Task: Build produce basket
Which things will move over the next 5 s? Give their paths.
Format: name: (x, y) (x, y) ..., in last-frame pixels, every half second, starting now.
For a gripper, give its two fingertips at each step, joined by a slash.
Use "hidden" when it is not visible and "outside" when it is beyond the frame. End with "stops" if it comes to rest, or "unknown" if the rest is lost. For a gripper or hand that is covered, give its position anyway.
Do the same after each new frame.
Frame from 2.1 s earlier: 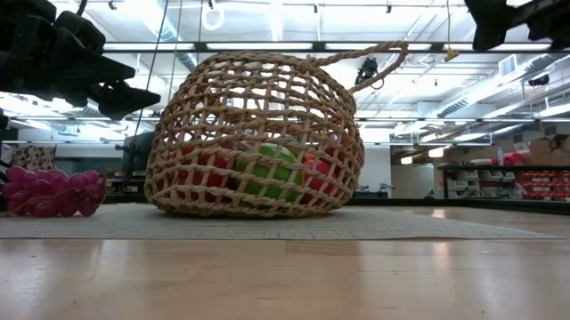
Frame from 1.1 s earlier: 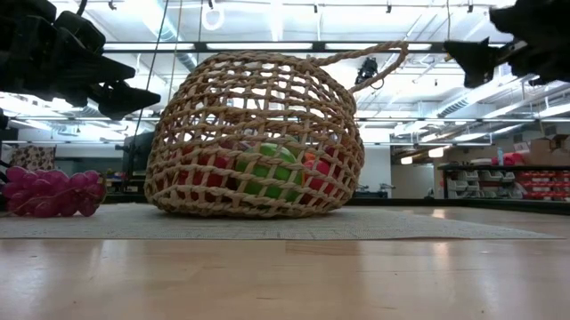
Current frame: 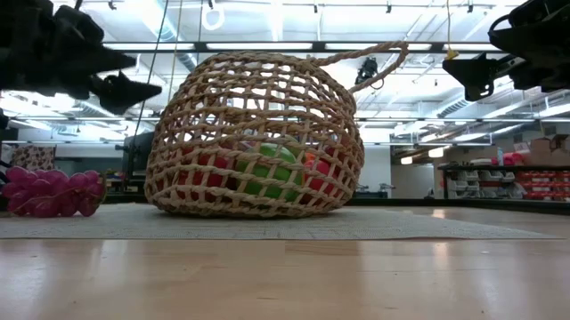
robot's left gripper: (162, 92)/(139, 66) (162, 91)/(143, 56) (135, 133)/(130, 105) (140, 121)/(139, 98) (79, 123)/(74, 98) (52, 137)/(1, 115) (16, 143)/outside (32, 155)/outside (62, 152)/outside (68, 166)/(10, 179) (46, 185)/(4, 200)

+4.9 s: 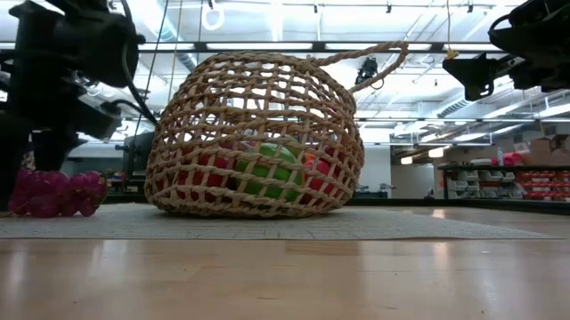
purple grape bunch: (55, 193) (60, 193) (63, 194) (62, 194) (65, 193) (66, 193) (66, 193) (66, 193) (66, 193) (65, 190) (70, 190)
robot's left gripper: (49, 183)/(6, 198) (47, 189)/(10, 201) (48, 191)/(25, 200) (42, 193)/(30, 198) (46, 189)/(36, 193) (45, 189)/(36, 193) (45, 189)/(36, 193) (45, 189)/(36, 193) (45, 189)/(36, 193) (38, 188)/(28, 192) (42, 175)/(31, 177)

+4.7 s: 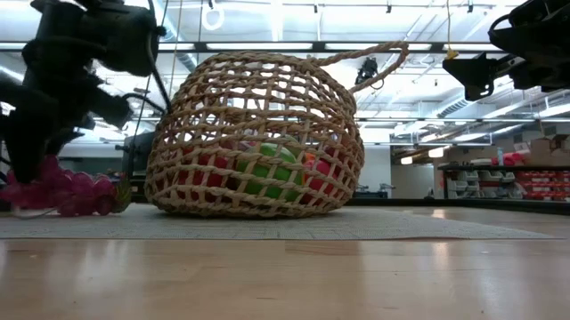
purple grape bunch: (65, 188) (74, 190) (87, 191) (93, 190) (93, 188) (101, 166) (107, 128) (132, 83) (160, 54) (187, 25) (216, 6)
robot's left gripper: (38, 179)/(28, 181) (51, 177)/(40, 178) (78, 188)/(62, 197) (81, 200)/(68, 210) (75, 201)/(69, 205) (81, 169)/(76, 171) (85, 135)/(81, 137) (122, 86)/(121, 87) (152, 47)/(154, 47) (174, 31)/(176, 32) (203, 25)/(206, 26)

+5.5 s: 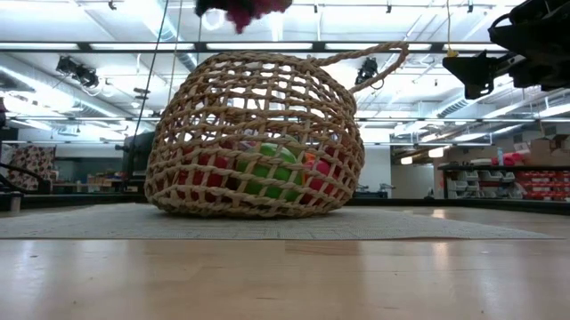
purple grape bunch: (248, 3) (273, 14) (294, 22) (301, 11) (300, 6) (287, 16) (285, 28) (278, 59) (272, 90) (275, 121) (287, 134)
robot's left gripper: (250, 15)/(253, 10) (280, 44)/(283, 38) (290, 36)/(294, 29) (291, 27)/(293, 27) (292, 20)/(288, 26) (281, 20)/(274, 28) (278, 23)/(273, 31) (274, 47)/(275, 49) (266, 94)/(271, 91) (257, 130)/(263, 125) (265, 111)/(279, 100)

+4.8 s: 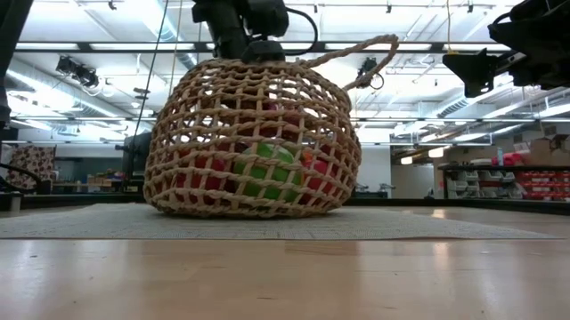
purple grape bunch: (278, 127) (300, 145) (313, 157) stops
robot's left gripper: (255, 129)/(267, 120) (268, 83)/(280, 72) (255, 57)/(264, 51) (241, 2)/outside (226, 3)/outside (187, 24)/(188, 18) (168, 48)/(169, 42) (163, 81)/(163, 76) (158, 90)/(157, 87) stops

